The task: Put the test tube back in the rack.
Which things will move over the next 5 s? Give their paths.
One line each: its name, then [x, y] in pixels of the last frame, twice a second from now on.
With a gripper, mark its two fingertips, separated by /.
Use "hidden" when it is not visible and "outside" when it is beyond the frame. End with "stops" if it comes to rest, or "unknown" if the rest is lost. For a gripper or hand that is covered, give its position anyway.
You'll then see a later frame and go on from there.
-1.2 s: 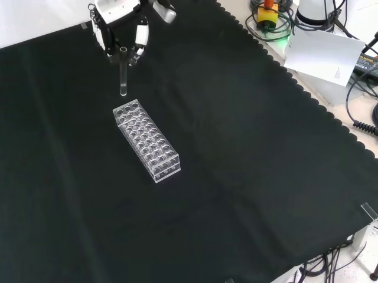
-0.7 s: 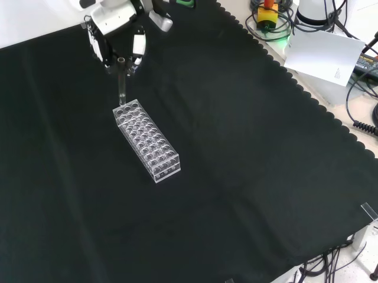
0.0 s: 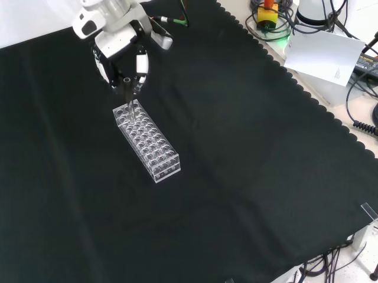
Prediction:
clear glass test tube: [130, 100] [133, 110] [134, 111] [135, 112] [133, 113] [131, 115] [129, 121] [133, 124] [135, 123] [137, 124] [139, 127]
black and white gripper: [123, 94]/[133, 93] [126, 104]/[137, 101] [127, 105]/[138, 102] [127, 106]/[138, 104] [126, 108]/[136, 105] [124, 110]/[134, 107] [120, 115]/[130, 112] [125, 118]/[135, 115] [128, 120]/[138, 117] [129, 124]/[141, 120] [127, 130]/[145, 124]

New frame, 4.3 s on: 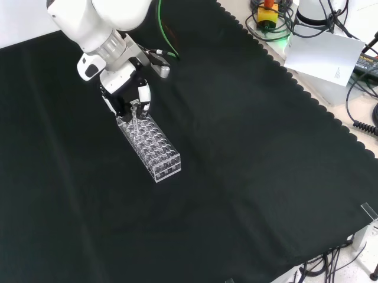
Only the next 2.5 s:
clear glass test tube: [136, 123] [138, 126] [141, 128] [143, 131] stops
black and white gripper: [129, 121]/[140, 119] [128, 127]/[143, 122] [127, 133]/[147, 126] [125, 139]/[150, 130] [115, 121]/[148, 112] [105, 102]/[145, 95]

